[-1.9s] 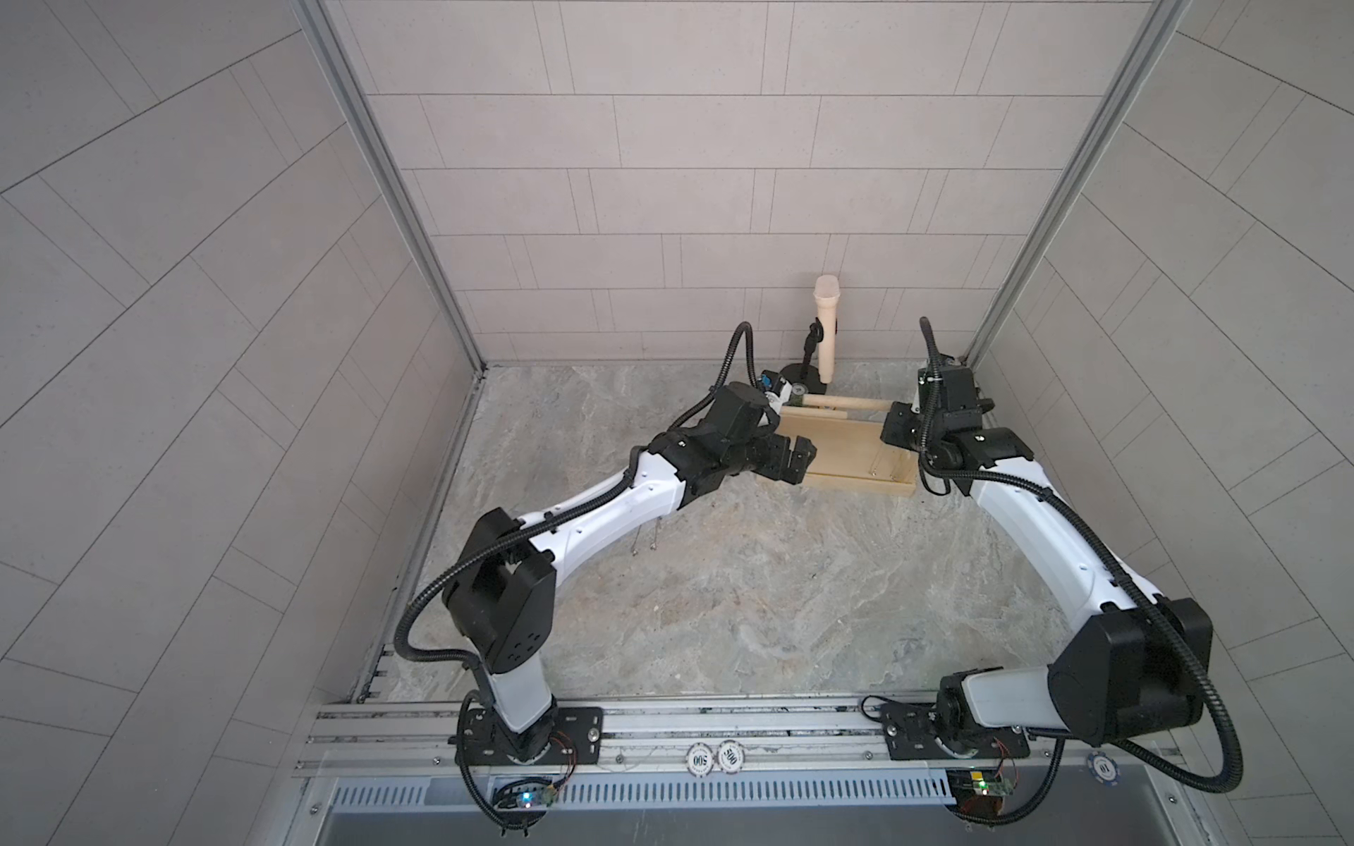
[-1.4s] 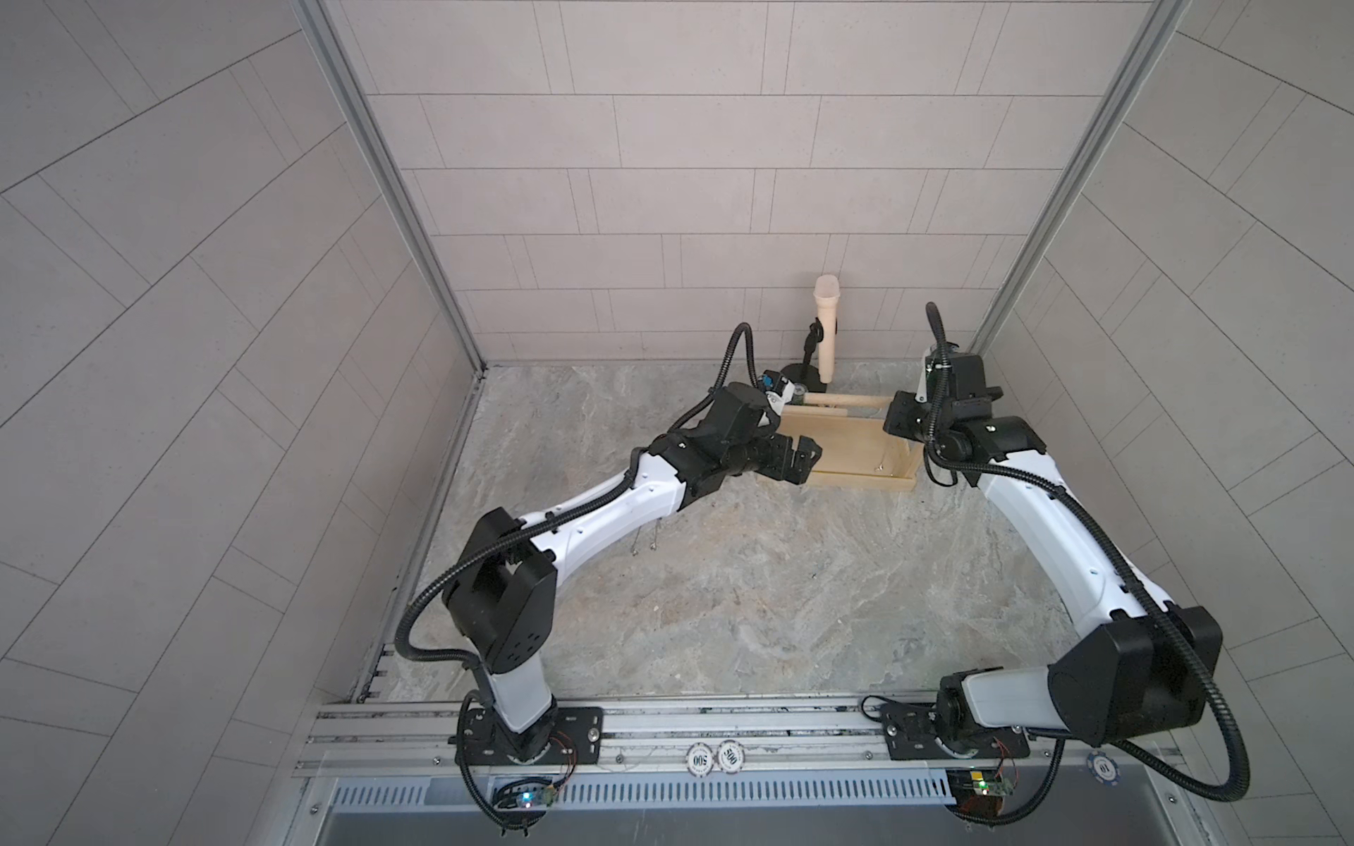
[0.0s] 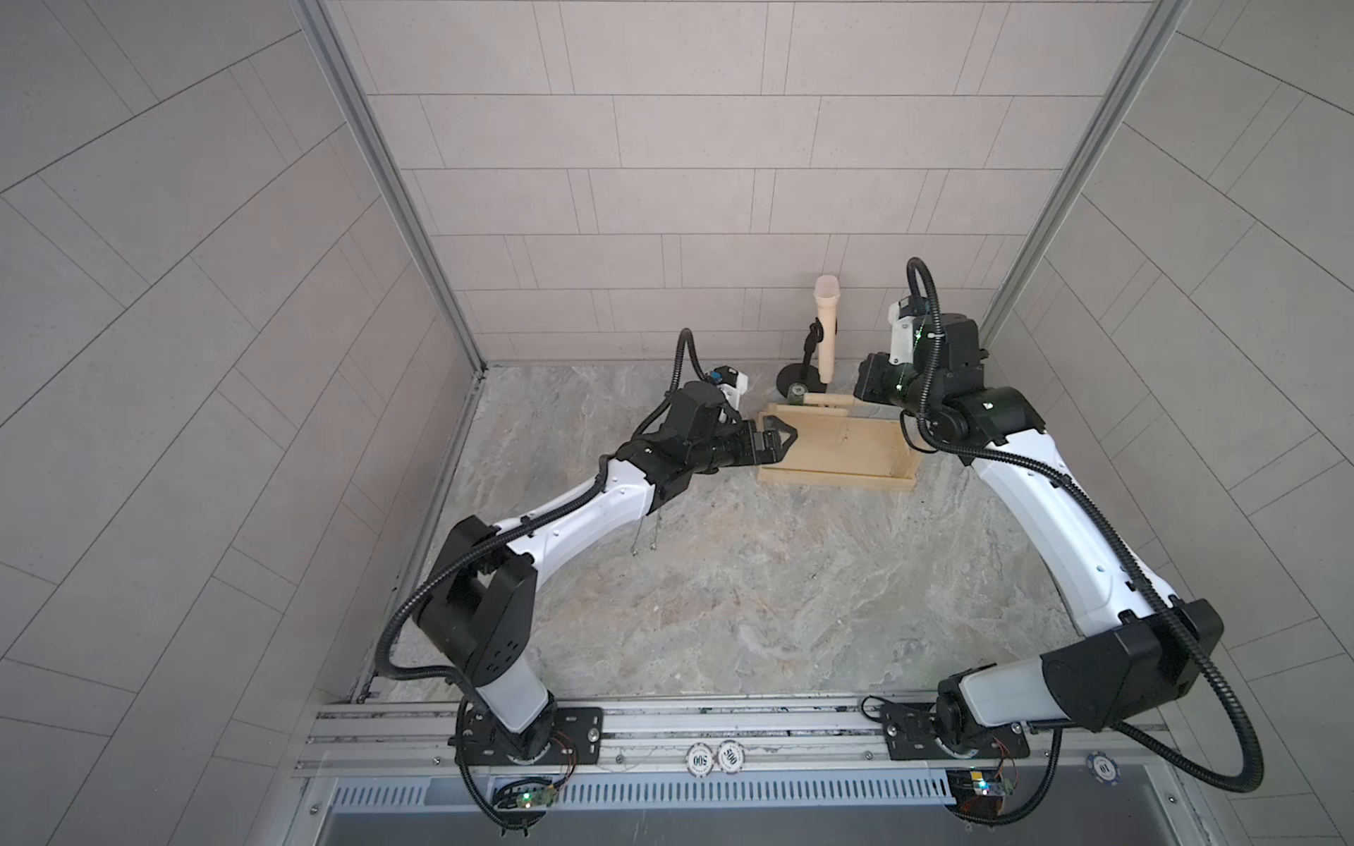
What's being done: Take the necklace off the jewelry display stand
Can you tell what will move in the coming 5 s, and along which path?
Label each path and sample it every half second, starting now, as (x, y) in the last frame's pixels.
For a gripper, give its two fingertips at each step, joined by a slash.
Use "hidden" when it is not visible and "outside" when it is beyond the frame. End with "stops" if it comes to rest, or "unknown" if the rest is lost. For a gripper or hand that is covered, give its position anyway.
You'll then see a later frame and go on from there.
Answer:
thin chain necklace: (861, 427) (825, 423) (792, 421) (762, 422) (732, 423) (714, 424) (700, 425) (696, 425) (700, 434) stops
left gripper: (774, 419)/(795, 436) (738, 410)/(767, 425) (705, 407)/(737, 420) (673, 410)/(707, 417) (641, 412)/(677, 415) (638, 422)/(661, 444) (643, 434)/(650, 480) (666, 417)/(679, 461) (675, 410)/(690, 453) stops
right gripper: (857, 387)/(855, 393) (816, 381)/(814, 387) (781, 376)/(779, 383) (749, 373)/(747, 379) (717, 369)/(715, 375) (701, 368)/(698, 374) (688, 368)/(685, 374) (681, 364)/(679, 370) (688, 381)/(685, 387) stops

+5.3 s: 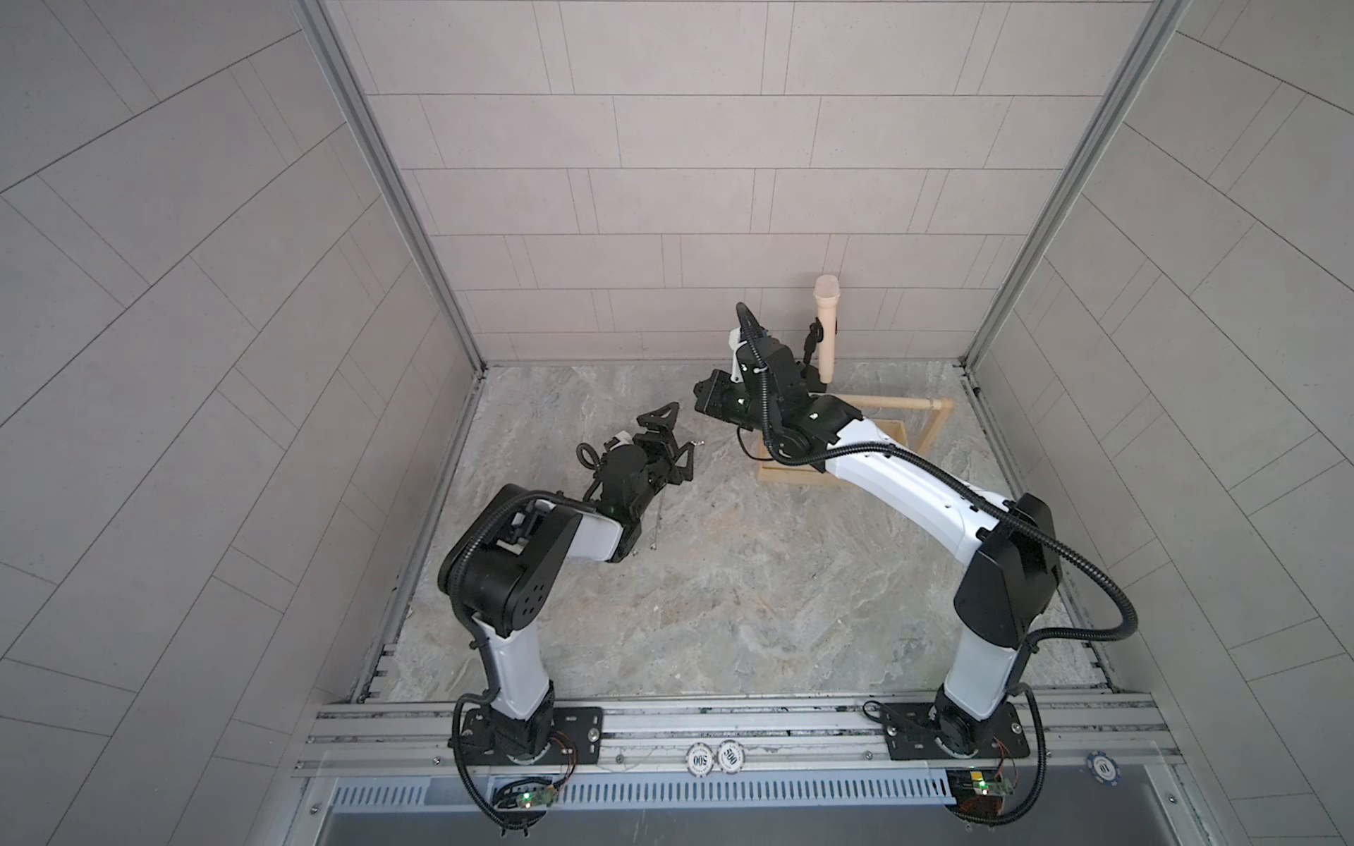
left gripper: (677, 402)/(692, 444) (677, 400)/(692, 440) (682, 407)/(695, 443) (686, 414)/(697, 444) (689, 417)/(698, 443) (690, 421)/(698, 445) (691, 428)/(698, 450) (692, 434)/(699, 455) (695, 438)/(701, 458) stops

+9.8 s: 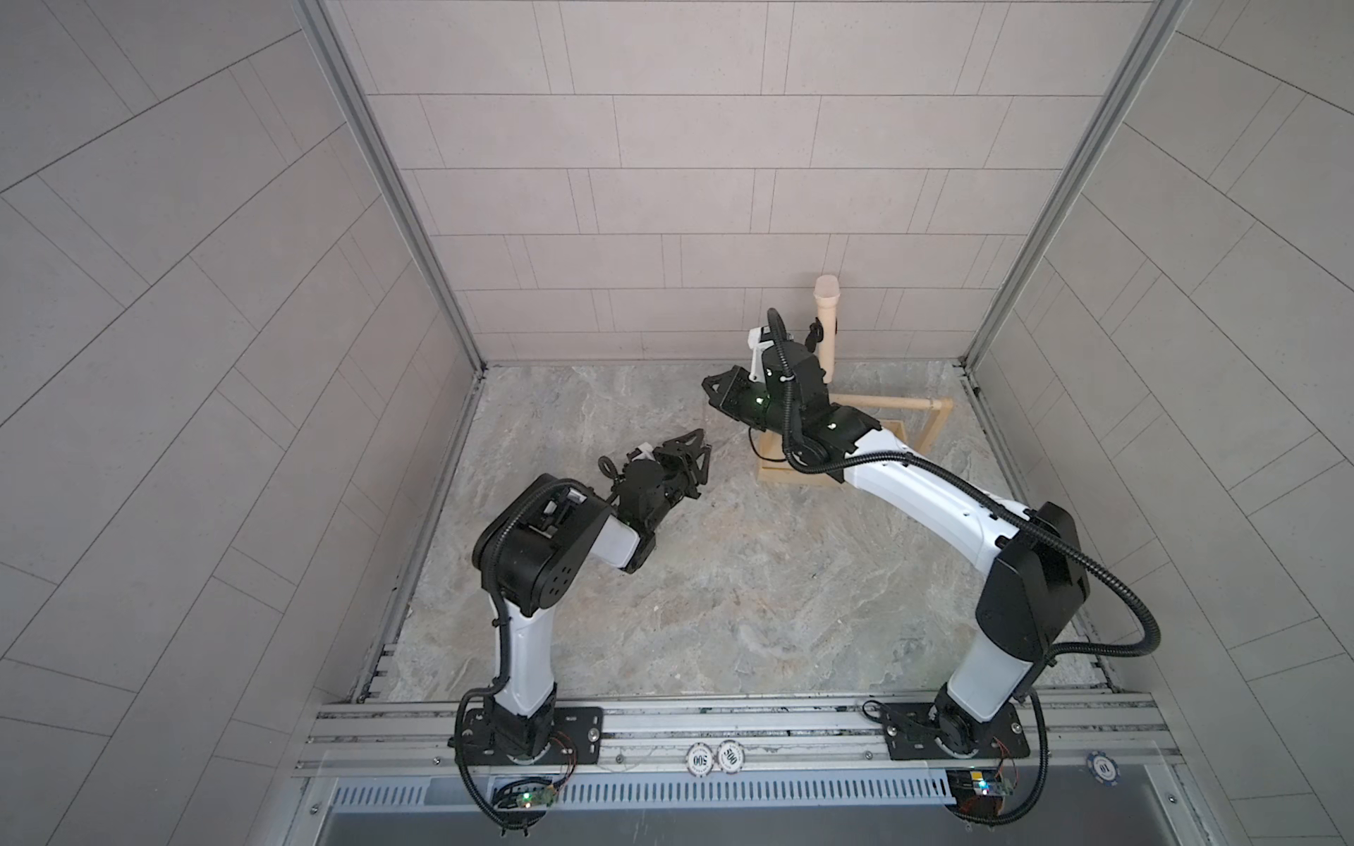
thin chain necklace: (719, 436) (719, 437) (720, 439) (721, 440) (724, 441) (726, 442) (719, 451) (705, 466) (686, 475) (657, 475) (634, 473)
left gripper: (702, 429)/(711, 446) (702, 431)/(709, 445) (701, 431)/(706, 443) (698, 431)/(702, 442) (704, 436)/(708, 444) (711, 440)/(713, 446) (705, 453)/(707, 459) (688, 472)/(688, 478) (668, 486)/(668, 492) (637, 486)/(636, 493) (613, 487)/(611, 493)
right gripper: (702, 381)/(702, 387) (704, 386)/(702, 392) (708, 386)/(706, 392) (713, 385)/(711, 391) (716, 390)/(715, 397) (719, 396)/(719, 402) (723, 418)/(722, 424) (719, 441)/(718, 447) (702, 450)/(702, 456) (673, 441)/(673, 447) (647, 431)/(648, 438)

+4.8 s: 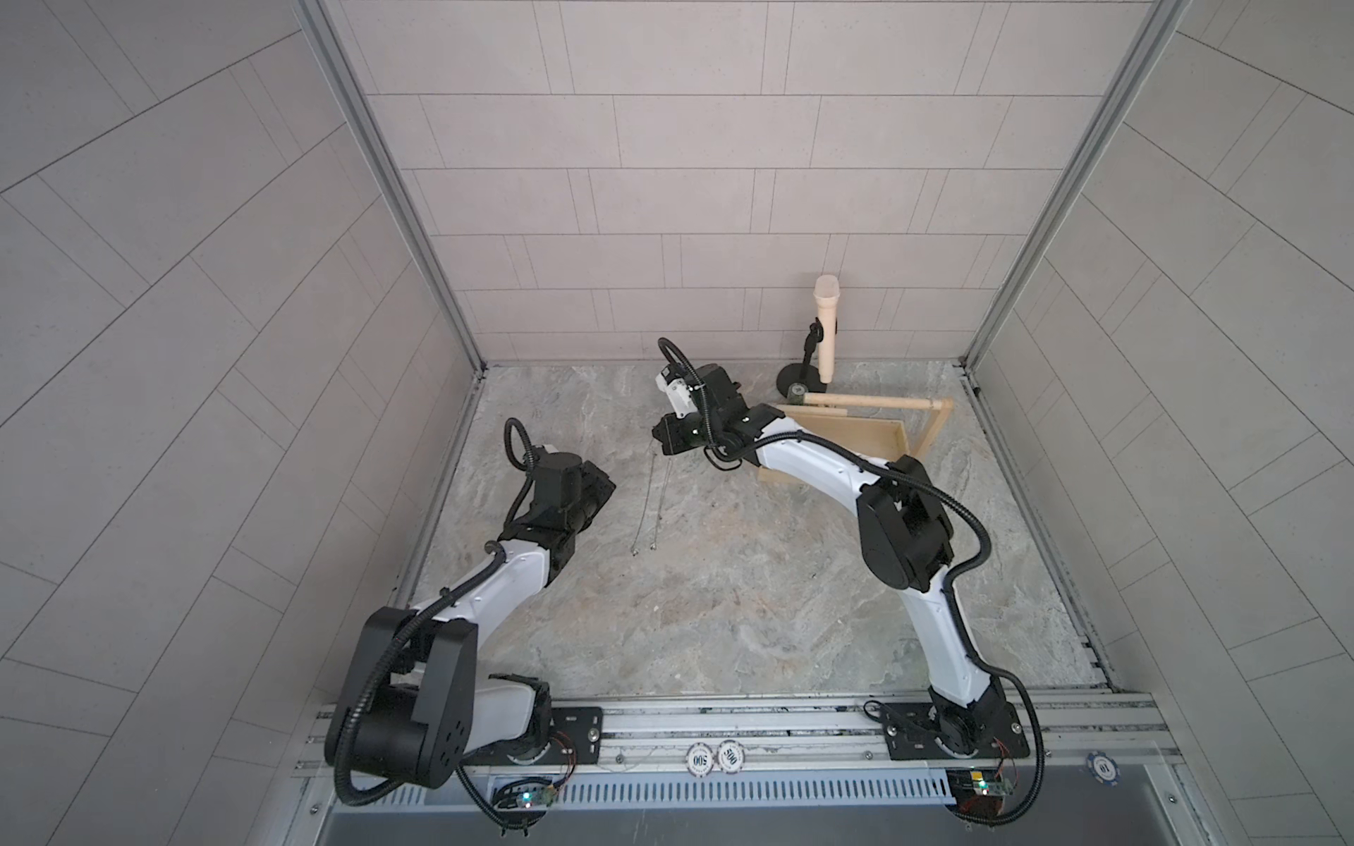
thin chain necklace: (637, 472) (629, 475) (622, 480) (625, 487) (627, 495) stops
left gripper: (613, 484)/(611, 491) (612, 491)/(610, 498) (611, 499)/(609, 505) (611, 508)/(608, 514) (610, 517)/(608, 524) (609, 525)/(607, 531) (609, 525)/(607, 531) (609, 526)/(607, 532) (608, 527)/(606, 534) stops
right gripper: (654, 431)/(654, 438) (637, 431)/(638, 438) (625, 433)/(627, 440) (632, 443)/(634, 450) (638, 453)/(640, 460) (641, 463)/(644, 470) (632, 474)/(637, 480) (627, 473)/(636, 483) (627, 468)/(638, 482) stops

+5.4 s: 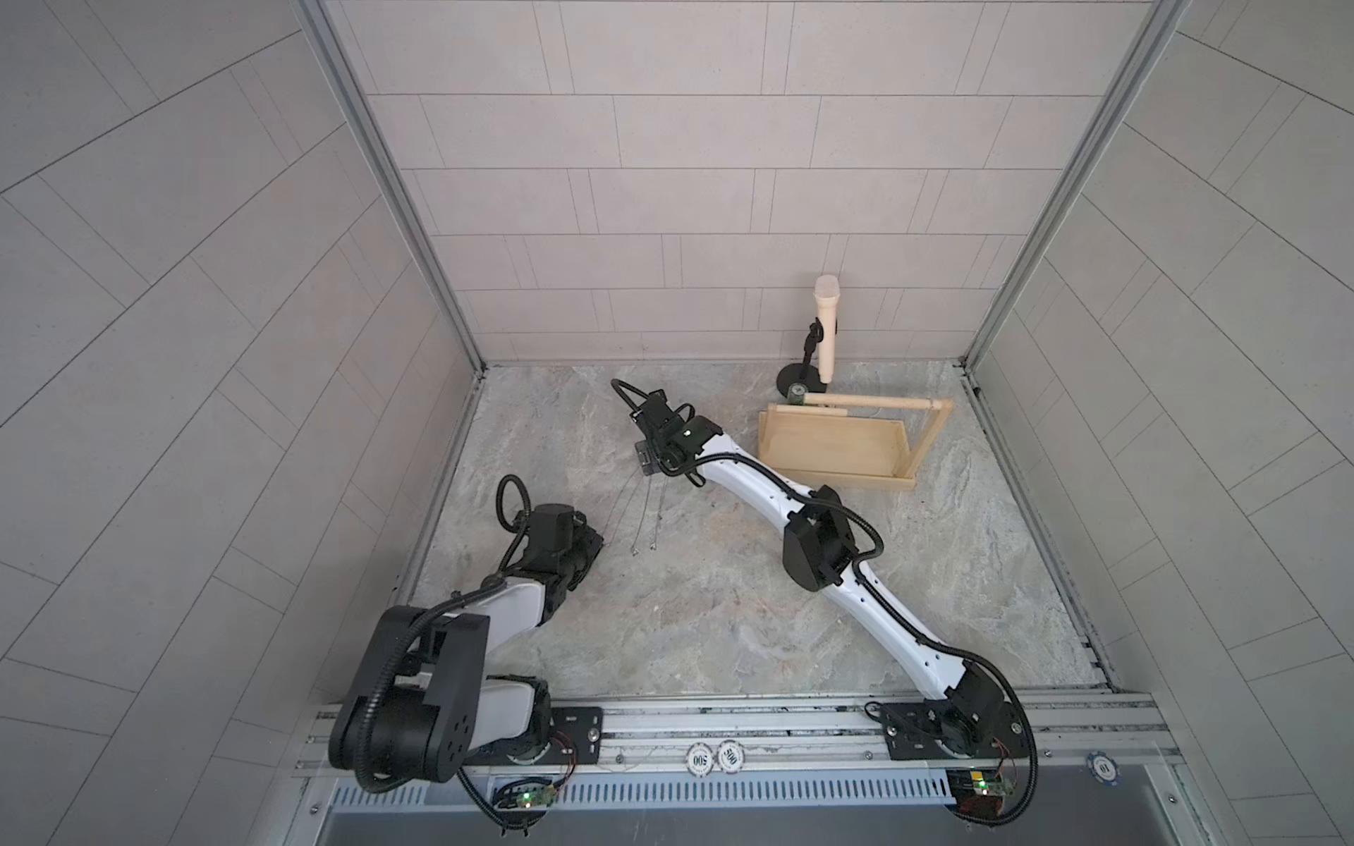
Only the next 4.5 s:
left gripper: (601, 535)/(601, 546) (608, 514)/(610, 526) (611, 487)/(619, 501) (611, 429)/(631, 438) (685, 408)/(697, 422) (812, 410)/(807, 452) (826, 410)/(818, 454) (831, 410)/(823, 453) (825, 409)/(818, 452) (819, 408)/(812, 450)
right gripper: (637, 450)/(645, 474) (637, 441)/(644, 465) (637, 426)/(645, 454) (675, 357)/(684, 394) (749, 367)/(754, 407) (891, 396)/(882, 436) (894, 408)/(890, 442) (887, 418)/(889, 446) (899, 413)/(898, 442) (912, 406)/(908, 438)

